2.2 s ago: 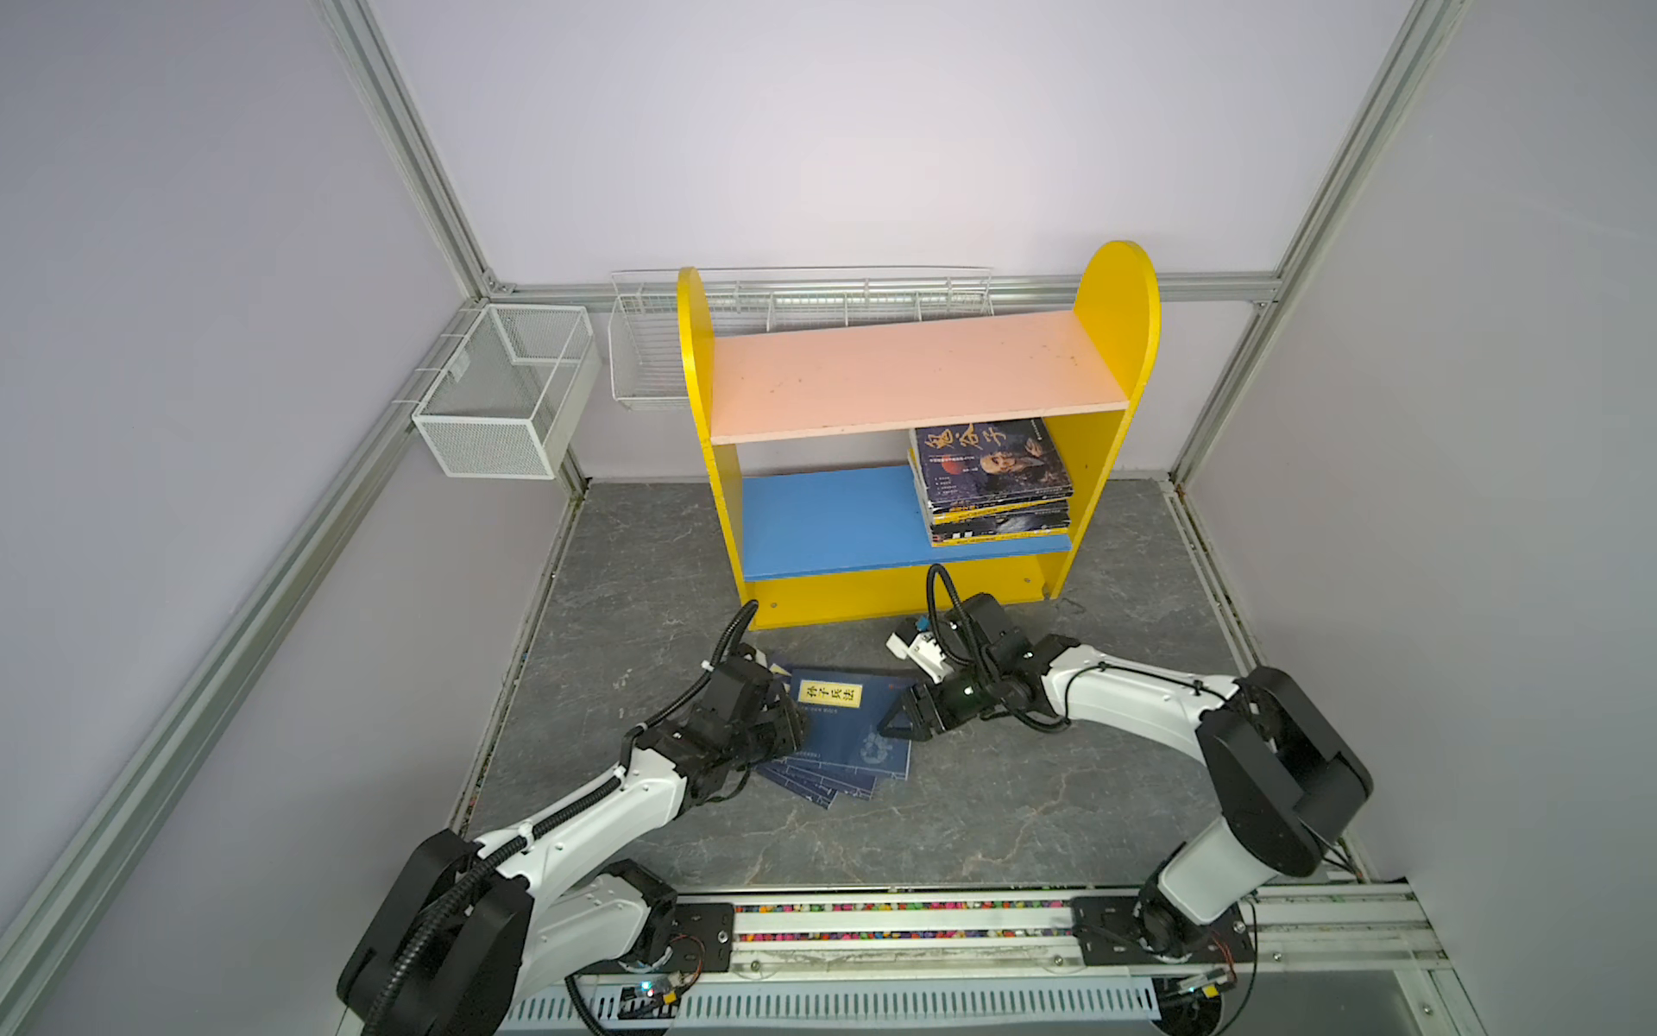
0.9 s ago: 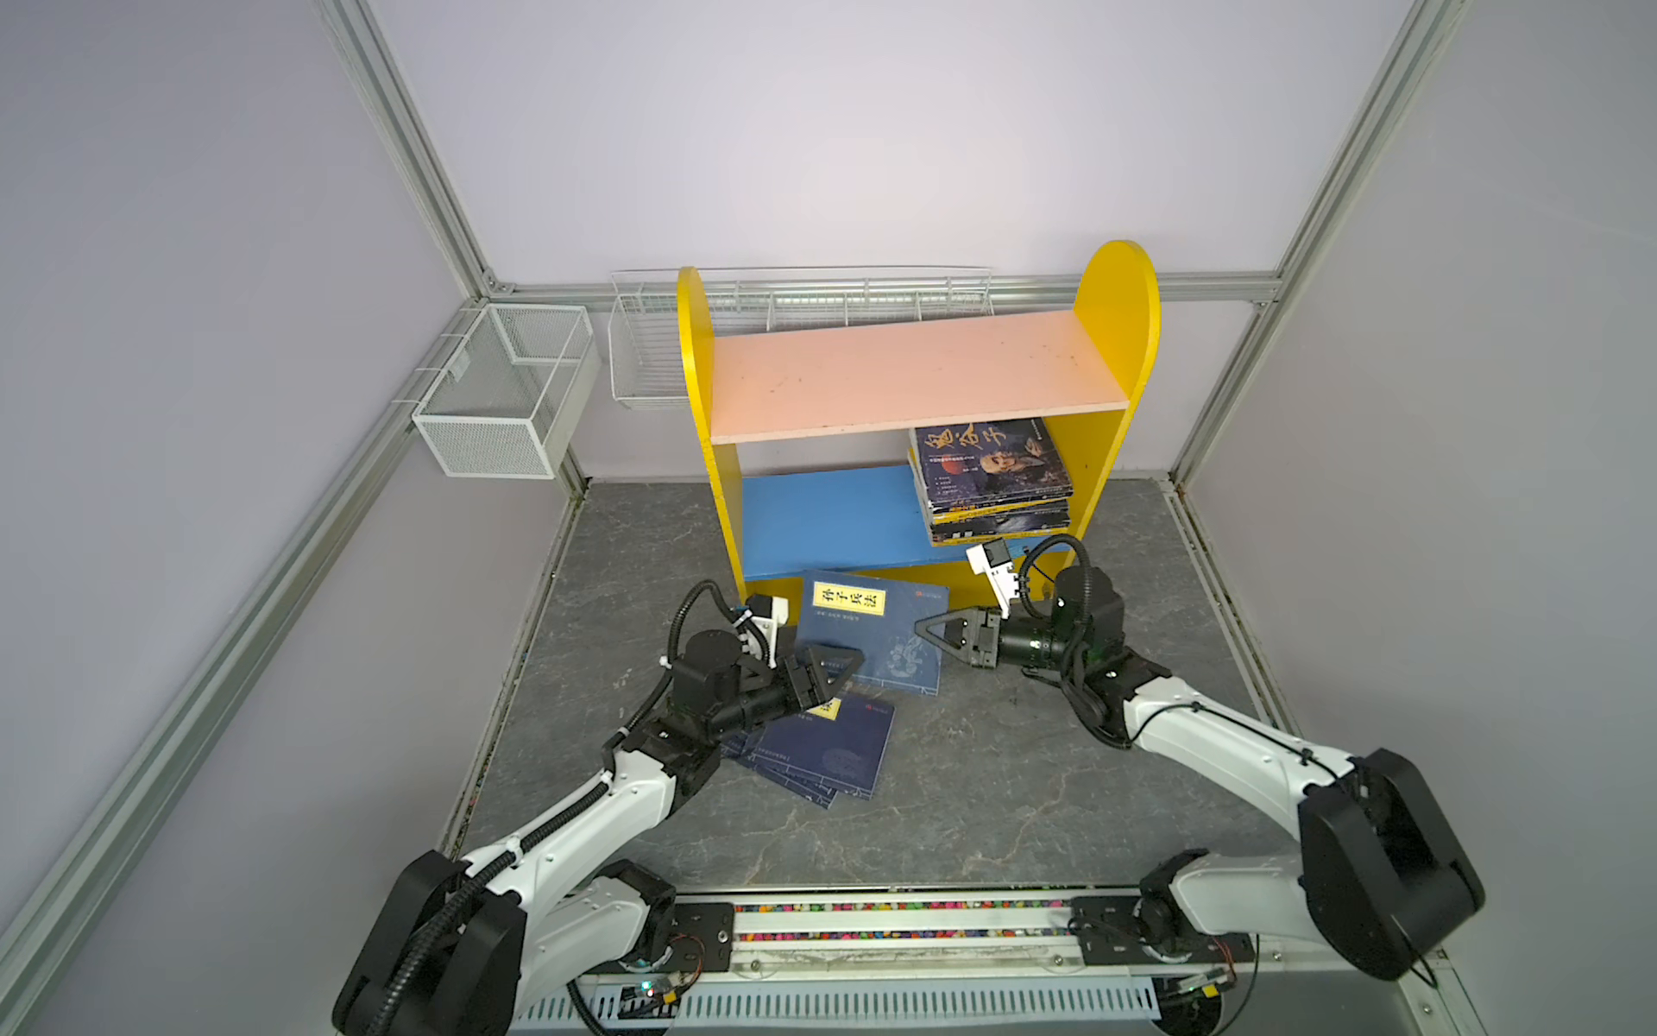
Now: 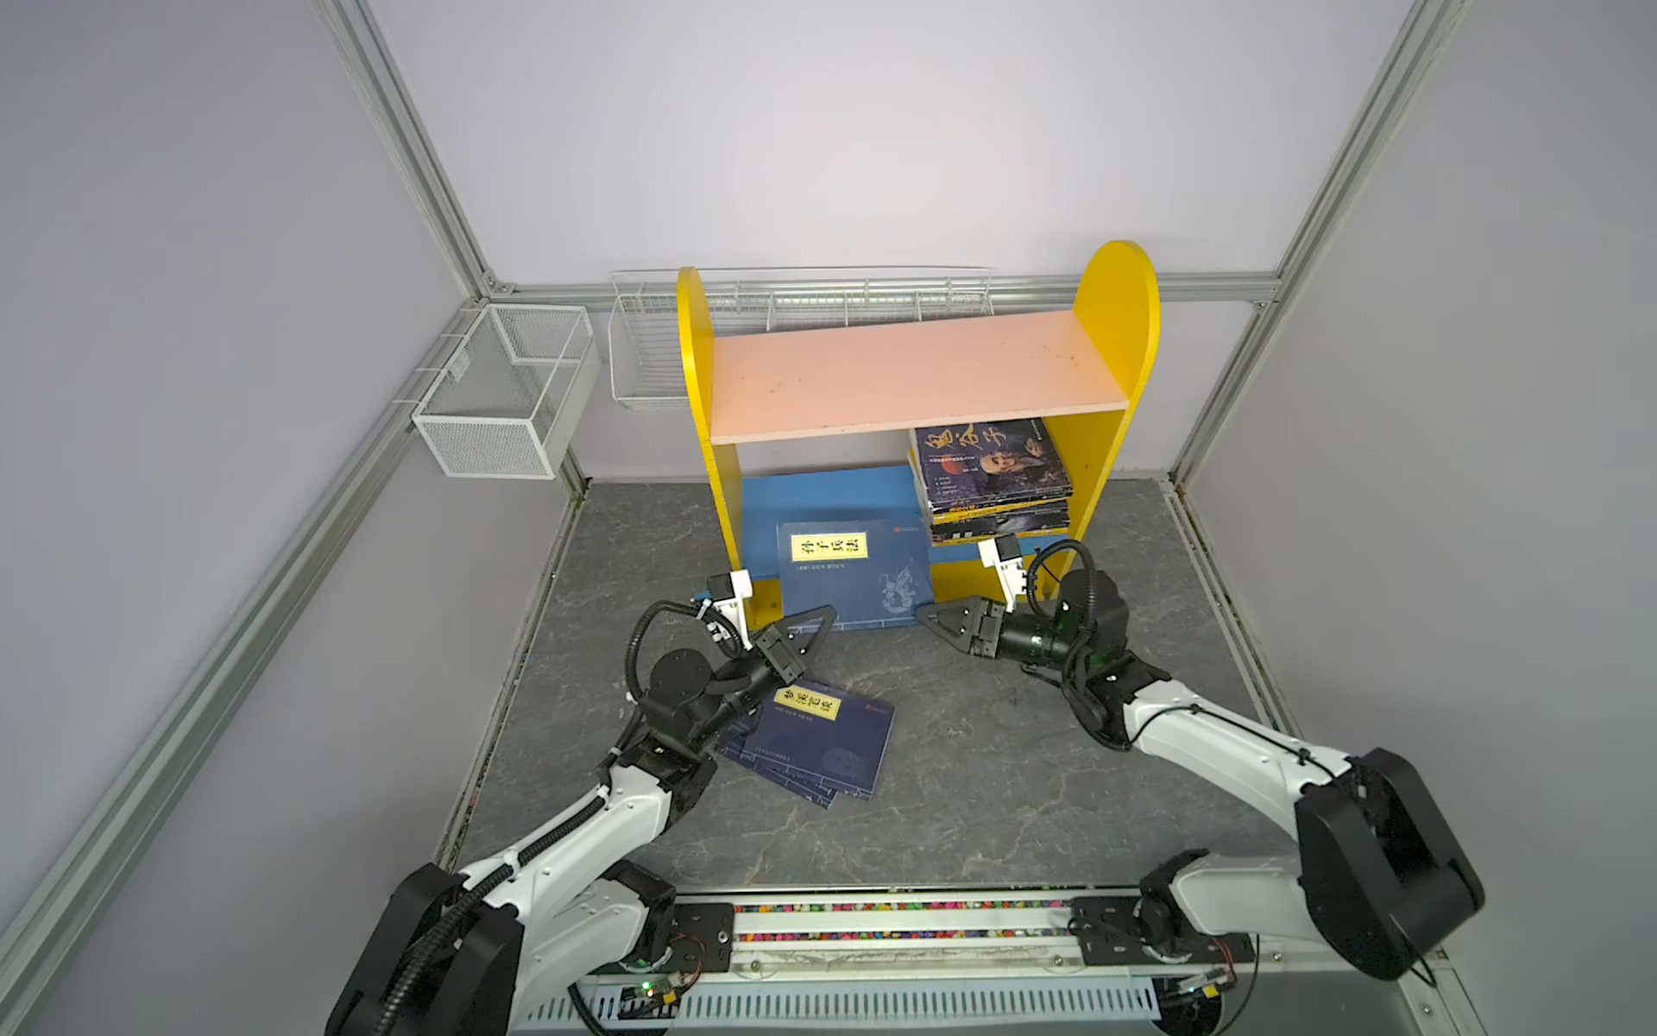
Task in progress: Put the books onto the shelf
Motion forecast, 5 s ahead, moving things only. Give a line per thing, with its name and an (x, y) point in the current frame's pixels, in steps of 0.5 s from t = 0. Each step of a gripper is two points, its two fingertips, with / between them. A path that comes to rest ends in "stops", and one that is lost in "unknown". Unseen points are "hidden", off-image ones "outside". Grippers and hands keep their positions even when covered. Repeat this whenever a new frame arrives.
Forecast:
blue book with yellow label: (854, 575) (854, 567) (847, 541) (813, 523) stops
navy book with yellow label: (821, 733) (821, 733) (821, 733) (821, 733) (821, 733) (821, 733) (821, 733) (824, 726) (828, 717) (833, 685) (860, 637)
robot's left gripper: (829, 613)/(831, 612) (827, 607)/(829, 606) (733, 676)/(759, 640) (692, 703)/(722, 663) (696, 707)/(727, 668) (700, 706)/(731, 667) (714, 711)/(754, 679) (740, 724)/(780, 703) (758, 723)/(793, 707) (767, 713)/(802, 696) (786, 677)/(821, 651)
robot's right gripper: (916, 612)/(925, 615) (906, 602)/(908, 603) (892, 570)/(894, 570) (856, 546)/(859, 547) (840, 541)/(854, 548) (832, 533)/(872, 553) (862, 596)/(907, 601) (870, 756)/(908, 747) (862, 736)/(882, 734) (863, 682)/(866, 682) (903, 630)/(905, 630)

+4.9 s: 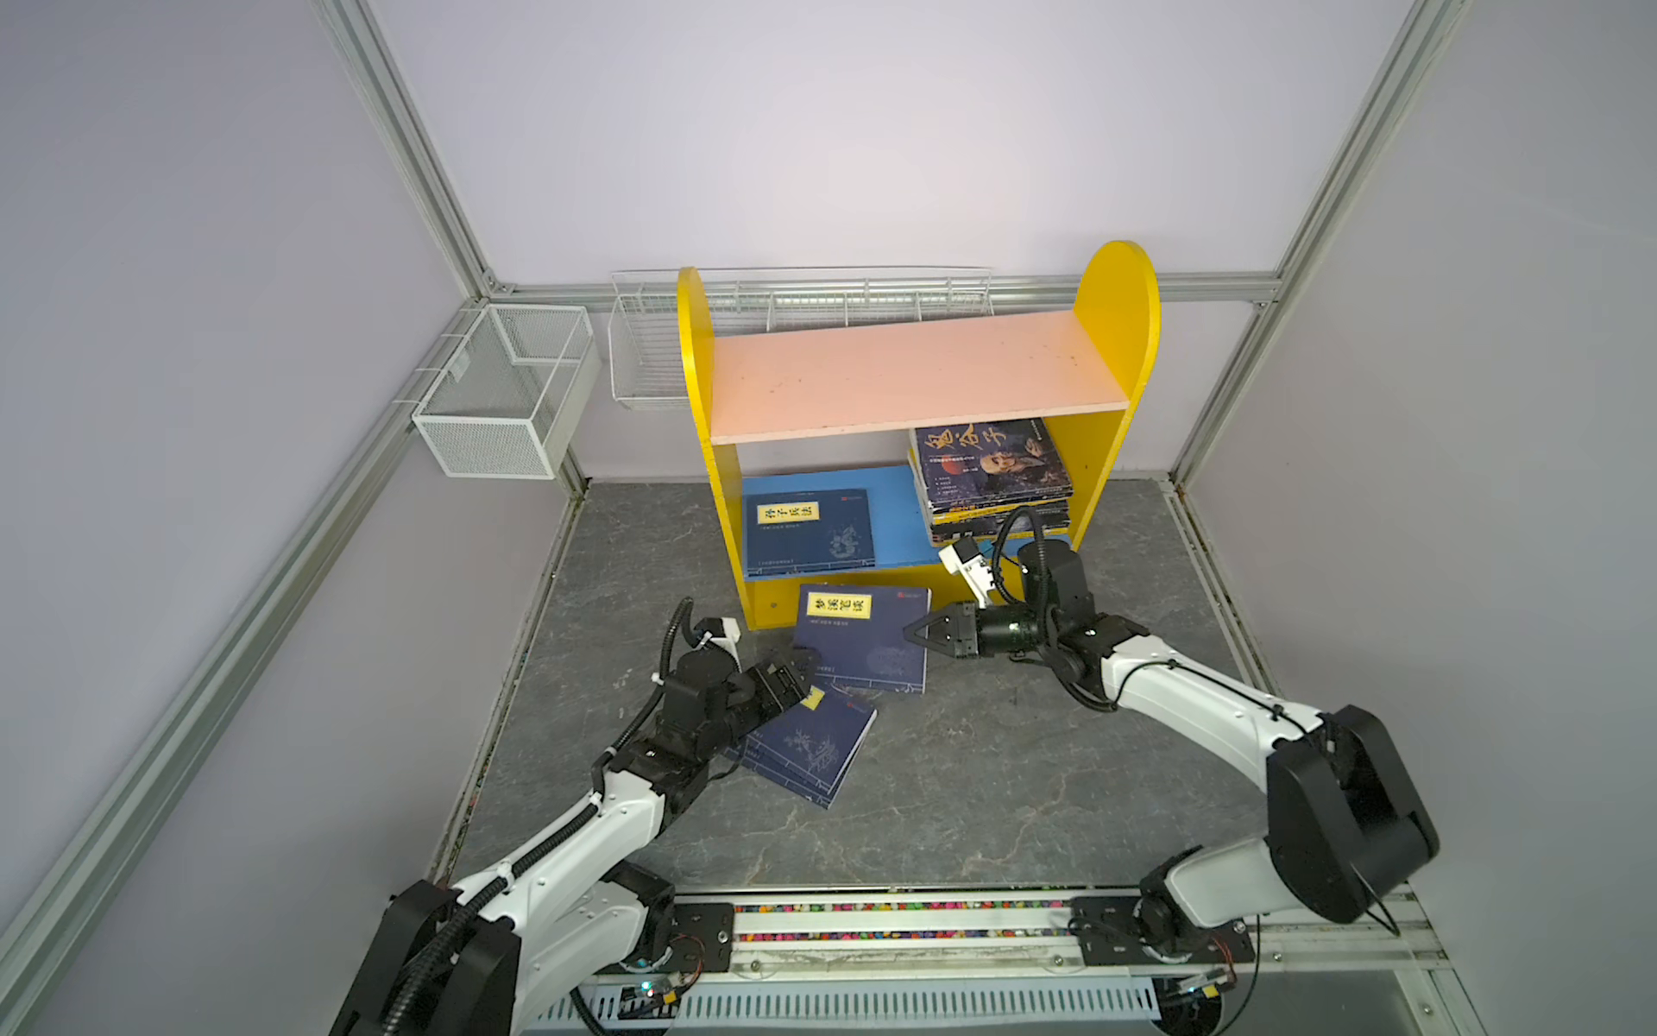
navy book with yellow label: (860, 637) (860, 637) (853, 625) (847, 613) (838, 586) (823, 514) (813, 509) stops
robot's left gripper: (777, 683)/(815, 657) (815, 656)/(824, 648) (808, 640)/(809, 638) (799, 620)/(801, 618) (747, 660)/(769, 625) (690, 710)/(717, 666) (699, 714)/(728, 671) (702, 713)/(731, 670) (708, 716)/(739, 675) stops
robot's right gripper: (904, 634)/(906, 634) (905, 636)/(907, 636) (903, 638)/(920, 646) (889, 635)/(893, 639) (894, 619)/(896, 620) (868, 539)/(871, 540) (853, 526)/(858, 529) (850, 532)/(886, 541) (844, 528)/(883, 531) (824, 527)/(862, 522) (851, 559)/(904, 544)

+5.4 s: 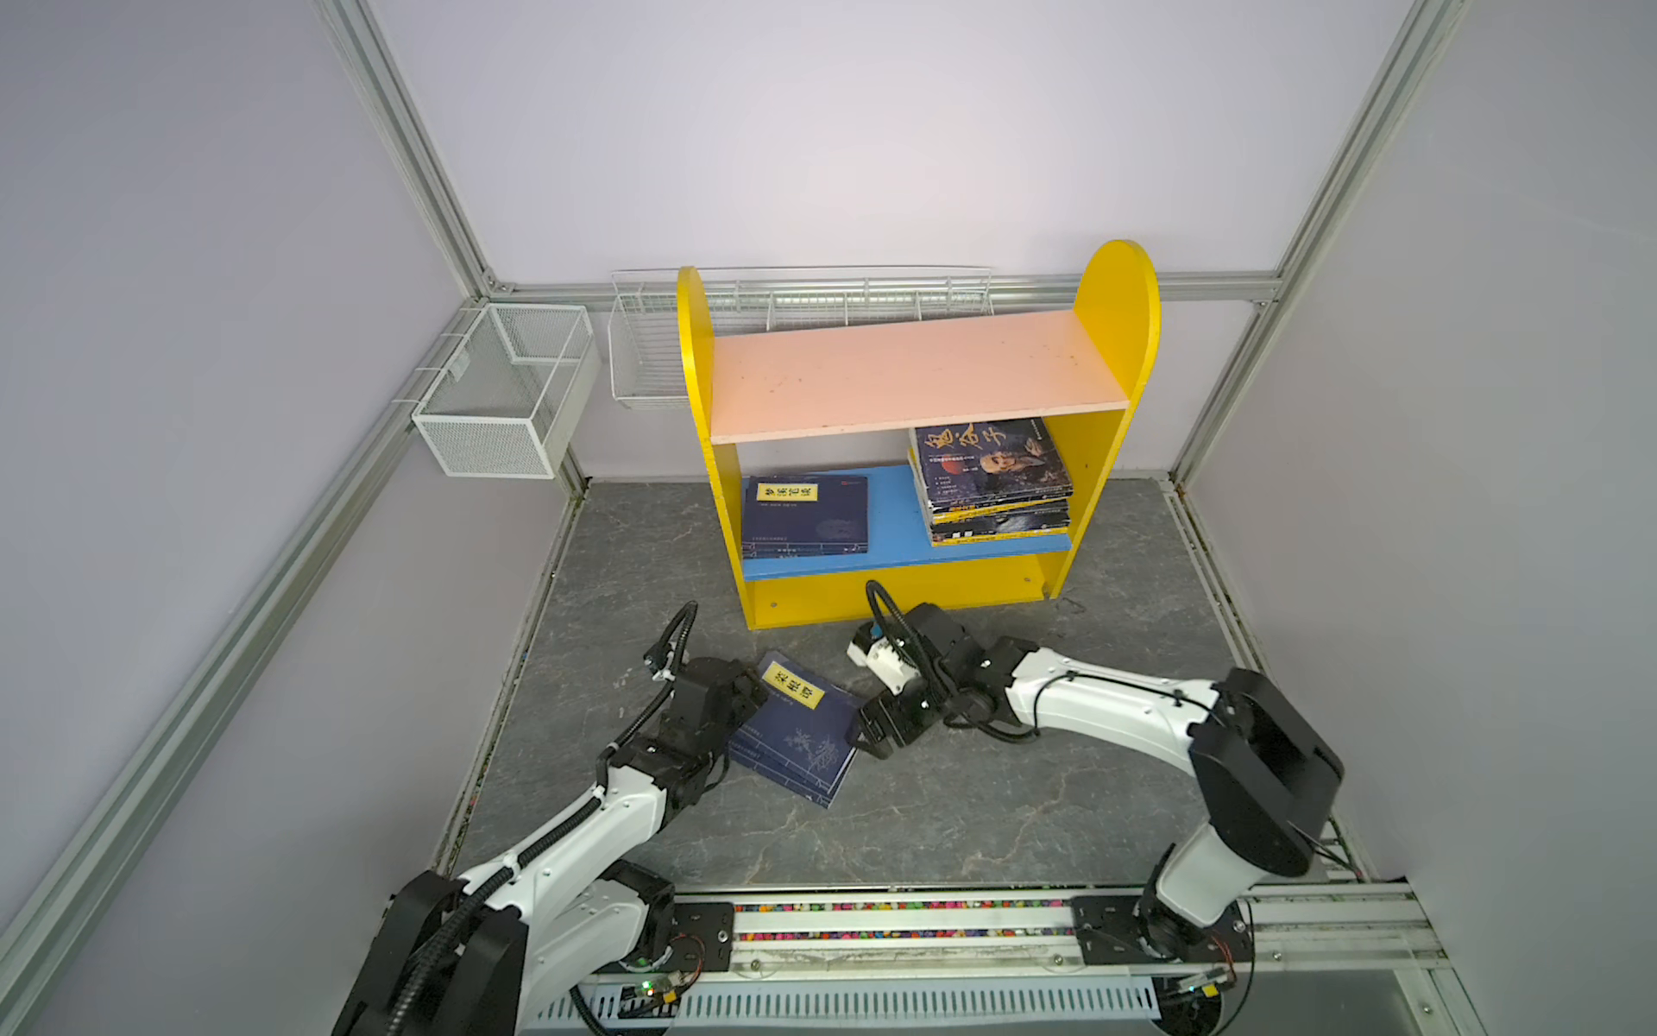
navy book with yellow label: (803, 723) (808, 720) (839, 698) (843, 688) (845, 679) (846, 672) (845, 668) (844, 664) (849, 651) (870, 679) (882, 700)
robot's left gripper: (712, 706)/(752, 669) (737, 707)/(769, 685) (774, 714)/(803, 701) (779, 711)/(809, 698) (788, 708)/(800, 703) (793, 703)/(800, 700) (795, 700)/(800, 698) (775, 697)/(798, 680) (770, 706)/(802, 683) (802, 703)/(830, 684) (787, 702)/(816, 685)
robot's right gripper: (849, 739)/(888, 709) (847, 766)/(882, 738) (863, 694)/(900, 688) (889, 708)/(929, 705) (885, 696)/(908, 701) (887, 667)/(903, 671) (897, 674)/(902, 674) (901, 668)/(903, 668) (912, 646)/(913, 646) (907, 631)/(908, 632) (921, 675)/(952, 682)

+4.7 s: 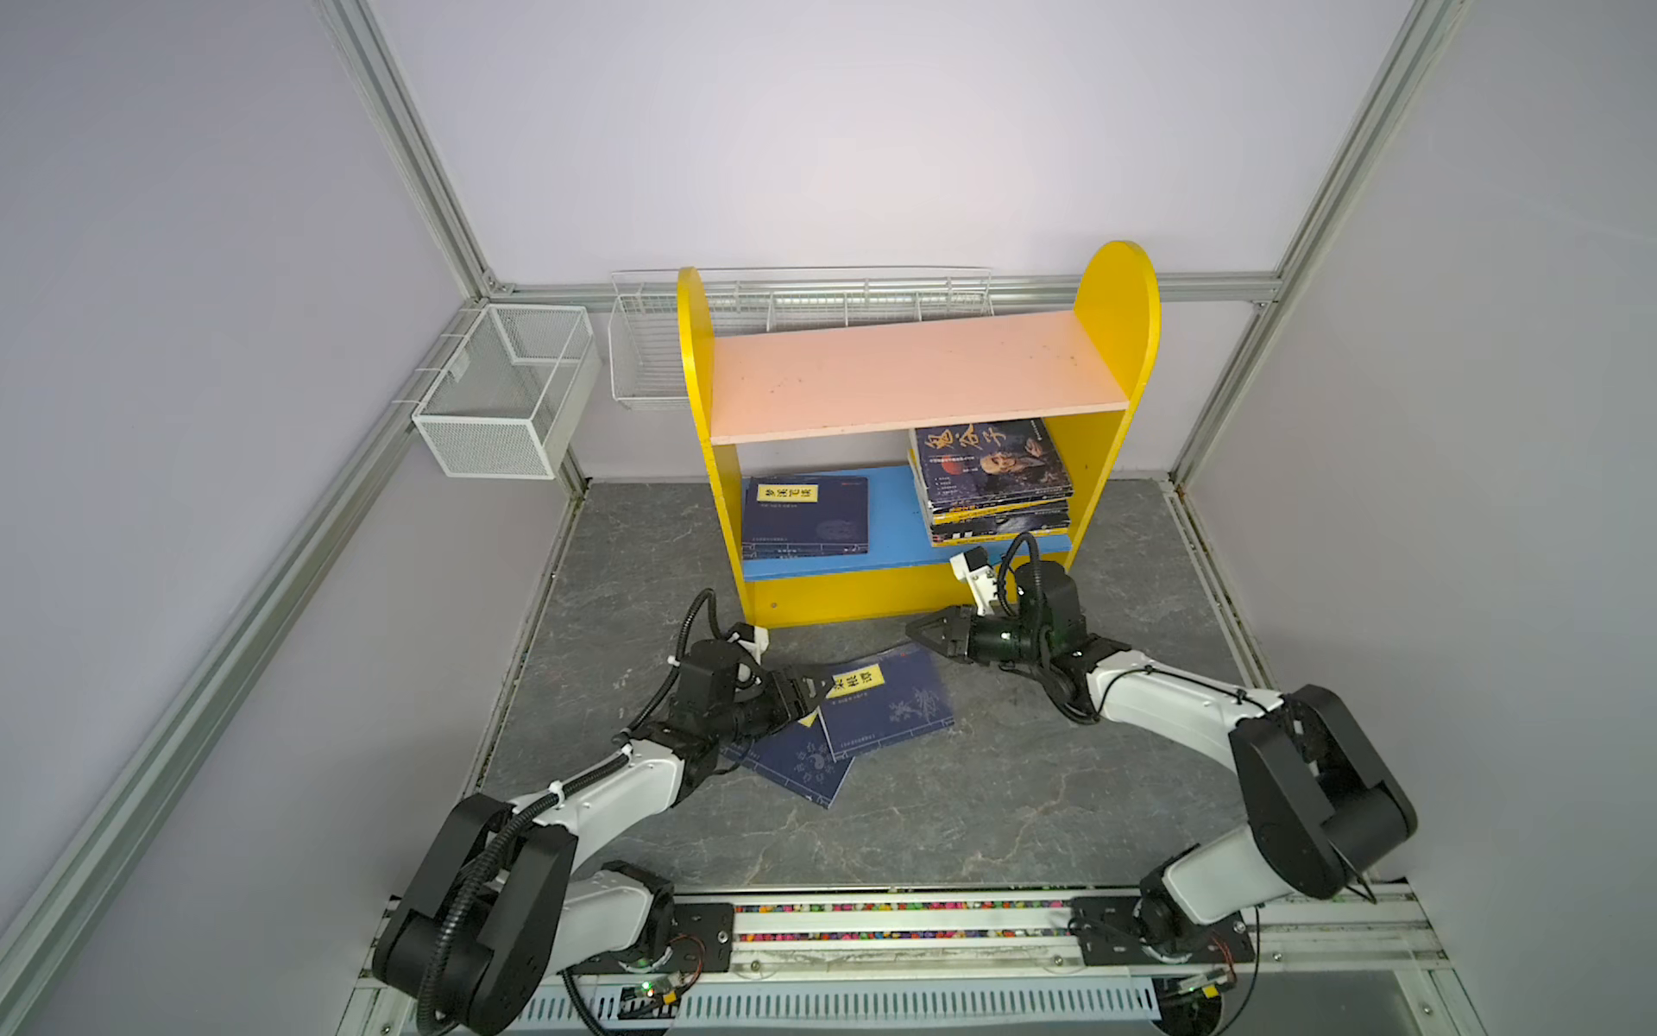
navy book with yellow label: (883, 702) (881, 698) (879, 693) (878, 688) (882, 685) (883, 684) (881, 678) (885, 634) (862, 523) (806, 493) (803, 490)
robot's left gripper: (804, 701)/(831, 682) (790, 710)/(818, 695) (810, 700)/(825, 694) (816, 685)/(821, 683) (822, 681)/(826, 680) (824, 681)/(826, 680) (827, 682)/(830, 681) (751, 664)/(782, 648) (681, 714)/(713, 688) (689, 724)/(719, 698) (694, 726)/(724, 701)
robot's right gripper: (906, 630)/(911, 632) (931, 712)/(966, 721) (918, 701)/(949, 710) (912, 696)/(939, 705) (924, 712)/(957, 721) (921, 701)/(943, 714) (926, 685)/(929, 687) (941, 665)/(943, 665) (911, 550)/(914, 551) (839, 514)/(842, 516) (837, 512)/(840, 514)

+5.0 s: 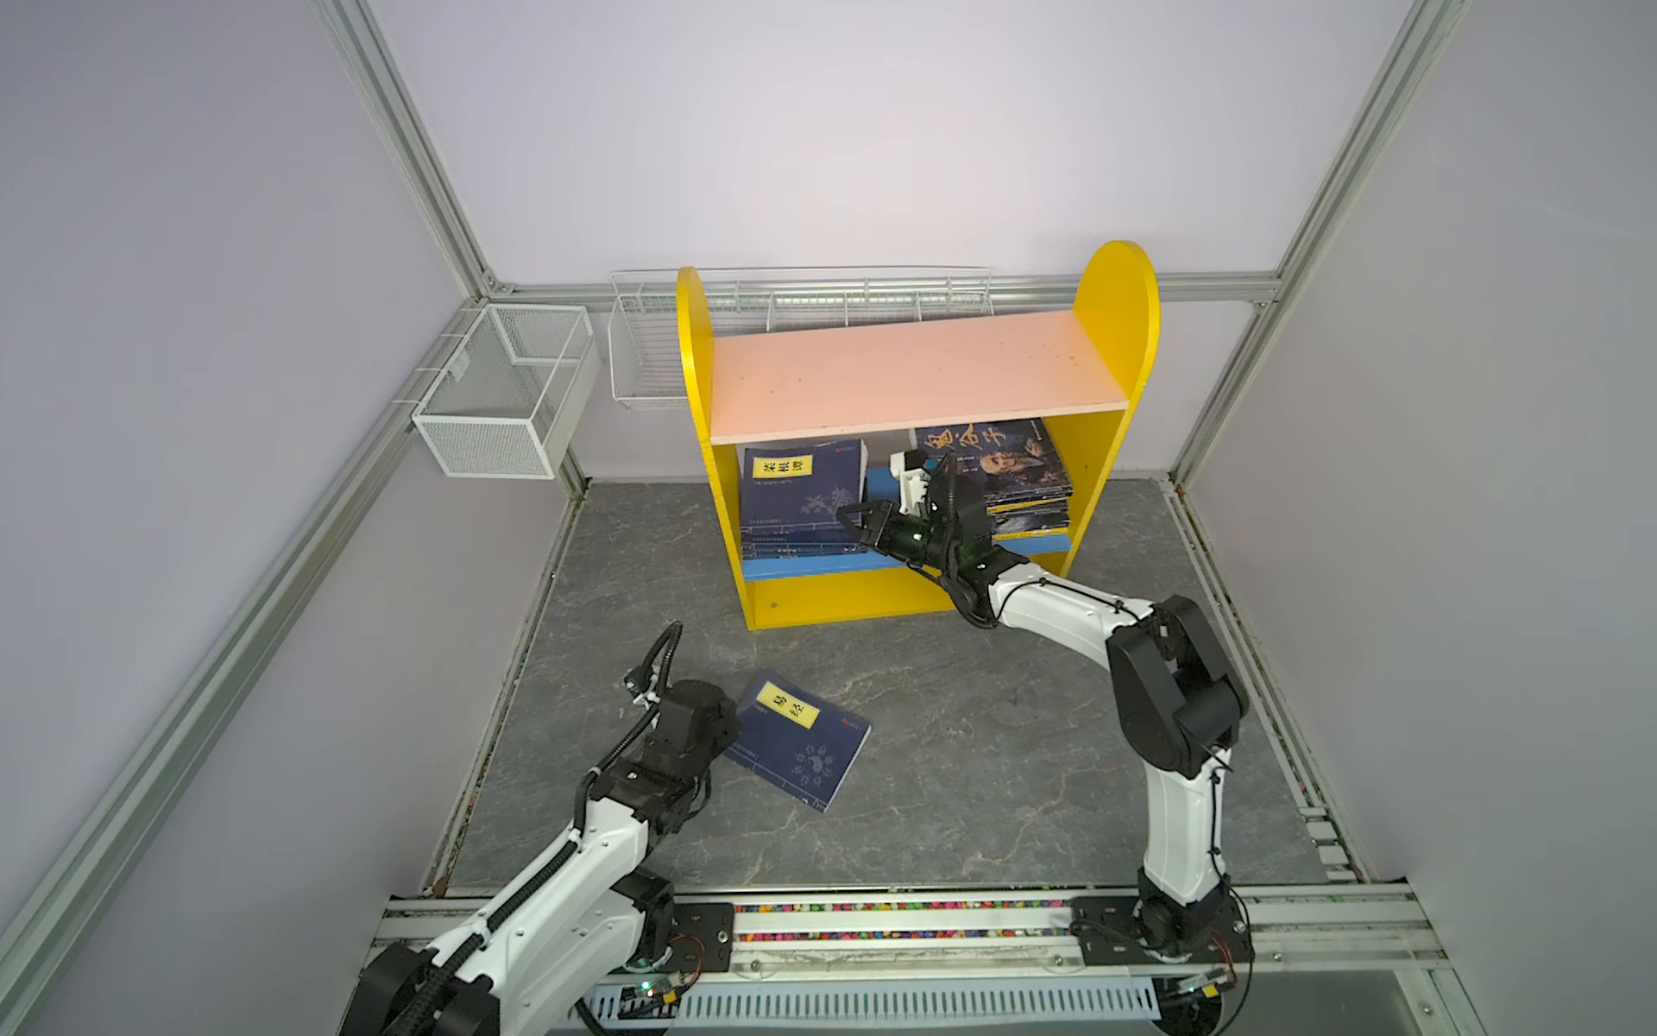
navy book with yellow label: (795, 741) (795, 741) (795, 741) (795, 741) (795, 741) (795, 741) (813, 728) (838, 708) (847, 696) (854, 685) (870, 660)
robot's left gripper: (694, 726)/(725, 701) (696, 726)/(726, 700) (698, 726)/(728, 701) (698, 726)/(728, 701) (700, 727)/(730, 701) (706, 737)/(739, 713) (726, 729)/(758, 711) (776, 727)/(807, 717) (777, 719)/(807, 710) (791, 708)/(819, 700) (801, 713)/(829, 706)
robot's right gripper: (837, 512)/(840, 514) (839, 519)/(842, 520) (842, 524)/(845, 526) (831, 513)/(859, 533) (837, 532)/(880, 550) (855, 724)/(898, 703) (841, 776)/(877, 755) (875, 671)/(919, 669) (878, 724)/(920, 716) (882, 703)/(909, 704) (886, 675)/(894, 676)

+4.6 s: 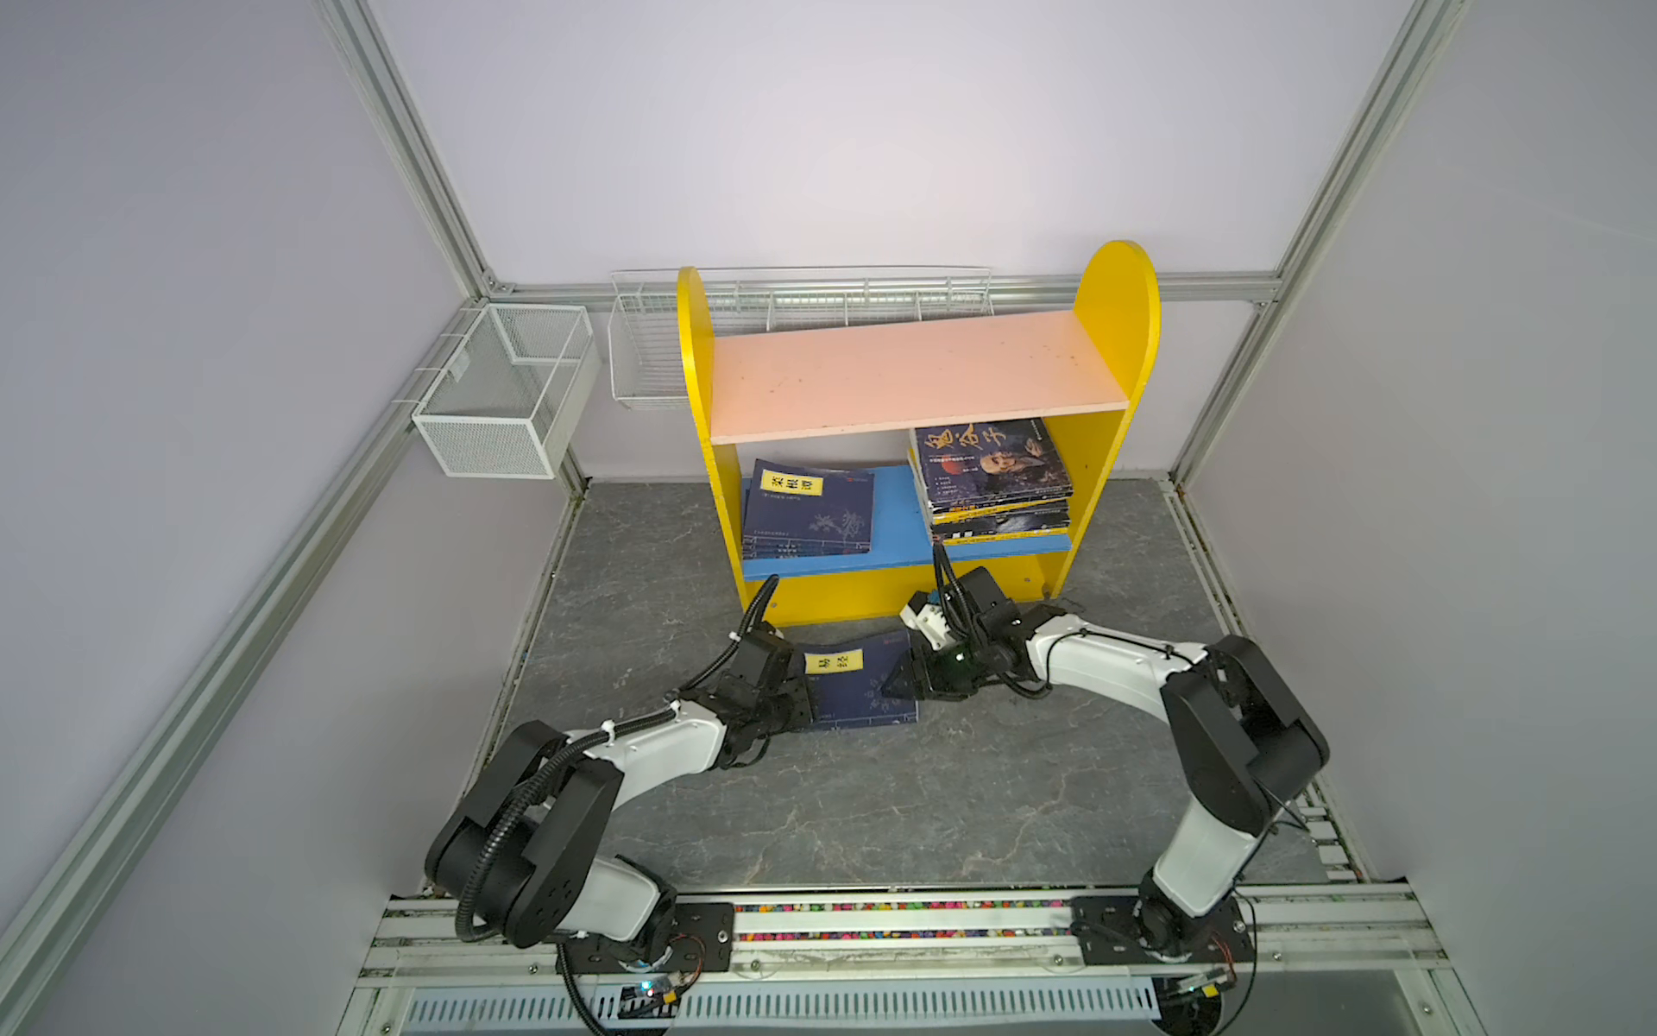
navy book with yellow label: (854, 684) (873, 657) (891, 630) (891, 609) (877, 618) (869, 623) (860, 617) (860, 595) (842, 545) (814, 496) (805, 500)
robot's left gripper: (793, 708)/(821, 701) (801, 716)/(828, 708) (781, 697)/(809, 676) (810, 685)/(833, 664) (827, 671)/(837, 660) (827, 656)/(829, 654) (818, 652)/(819, 651) (789, 667)/(811, 646) (748, 701)/(778, 672) (753, 718)/(784, 689) (754, 716)/(786, 688)
robot's right gripper: (882, 693)/(908, 694) (888, 677)/(893, 677) (929, 653)/(931, 653) (936, 622)/(937, 622) (918, 634)/(919, 634) (928, 638)/(950, 648) (920, 644)/(928, 650) (917, 636)/(919, 637) (908, 536)/(910, 536) (855, 514)/(858, 515) (842, 512)/(854, 518)

